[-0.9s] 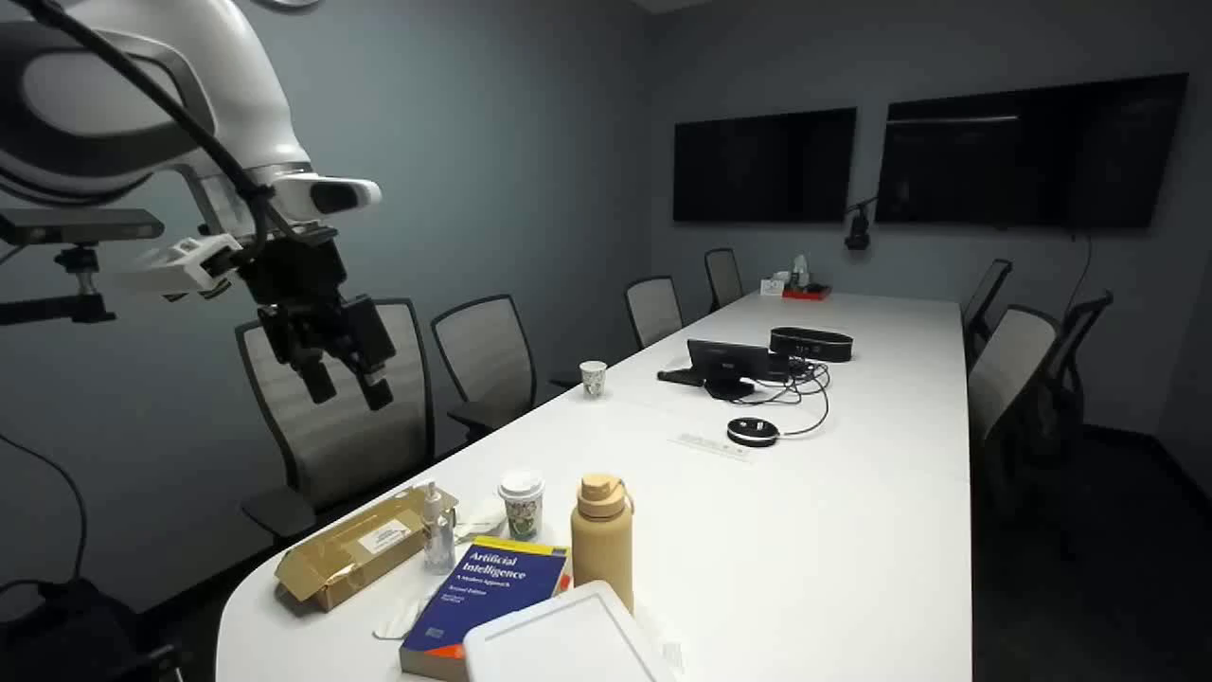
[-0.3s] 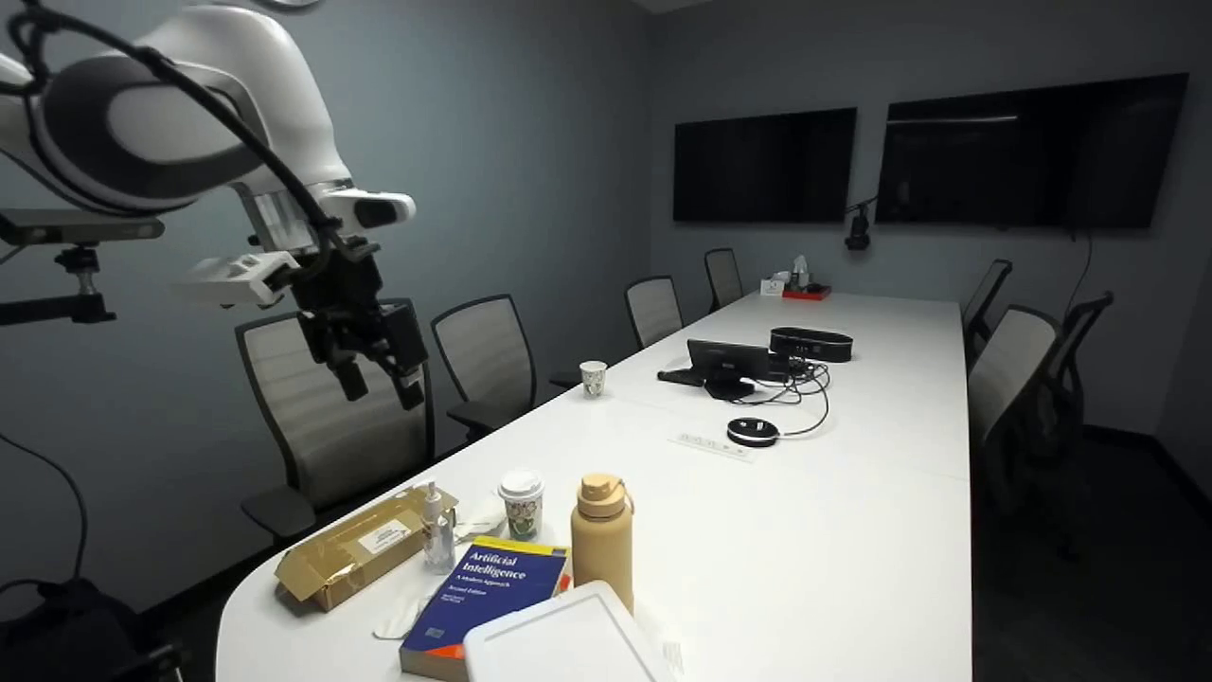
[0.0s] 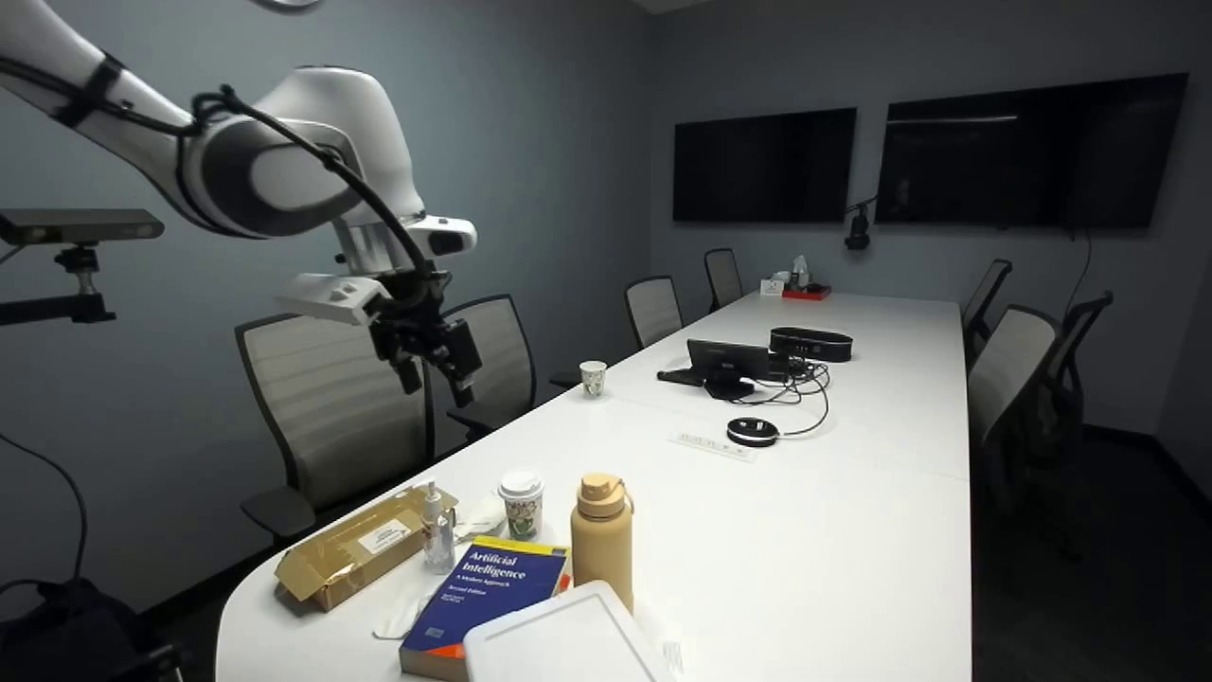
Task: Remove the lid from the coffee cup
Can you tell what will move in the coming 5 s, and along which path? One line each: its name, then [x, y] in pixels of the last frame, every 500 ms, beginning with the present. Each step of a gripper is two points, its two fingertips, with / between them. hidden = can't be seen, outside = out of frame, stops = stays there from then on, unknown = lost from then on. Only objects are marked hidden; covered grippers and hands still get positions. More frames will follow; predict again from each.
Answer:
gripper: [466, 403]/[417, 391] [518, 413]/[477, 400] [538, 451]/[502, 435] [545, 472]/[512, 452] [545, 497]/[514, 473] [543, 504]/[514, 479] [543, 511]/[514, 486] [544, 510]/[515, 485] [550, 506]/[521, 481] [555, 505]/[528, 481] [549, 500]/[538, 489]

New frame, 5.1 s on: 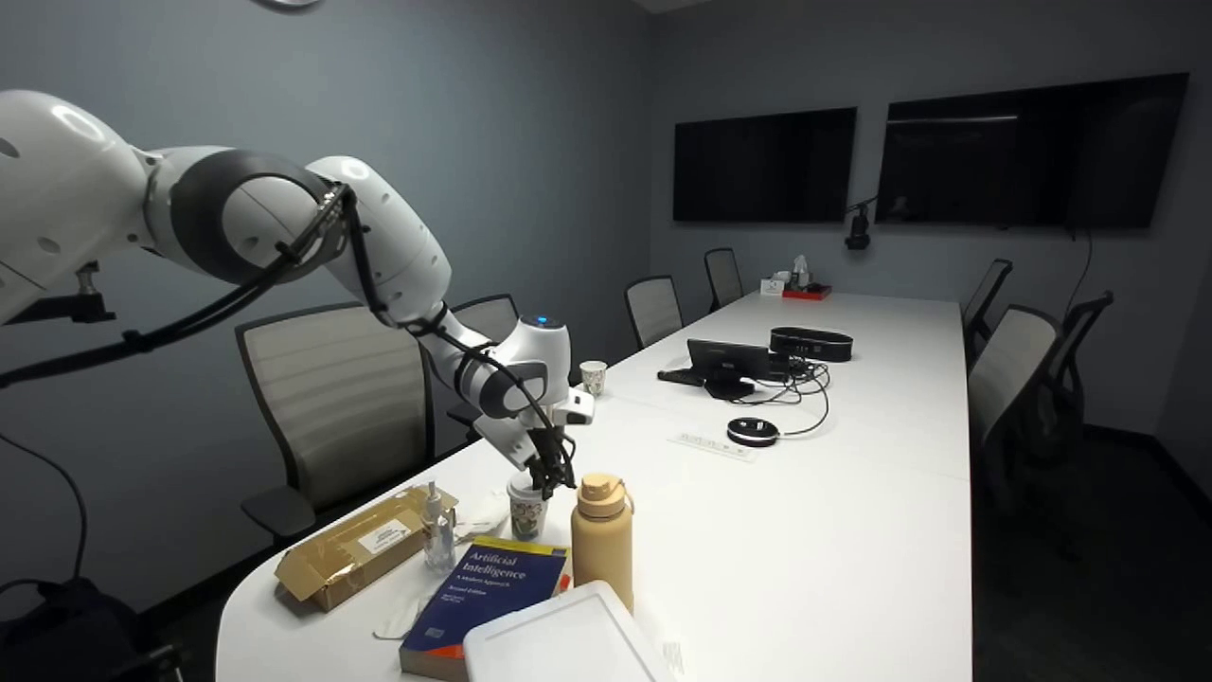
white coffee cup lid: [526, 485] [530, 483] [530, 477] [543, 465] [559, 464] [576, 471] [577, 485] [579, 498] hidden hidden hidden
gripper: [548, 498]/[539, 490] [545, 491]/[542, 489] [551, 477]/[548, 475] [556, 467]/[553, 465] [578, 459]/[576, 457] [589, 473]/[588, 471] [584, 488]/[583, 485] [586, 507]/[586, 504] [592, 527]/[592, 519] [592, 513]/[591, 489] [572, 456]/[561, 432]

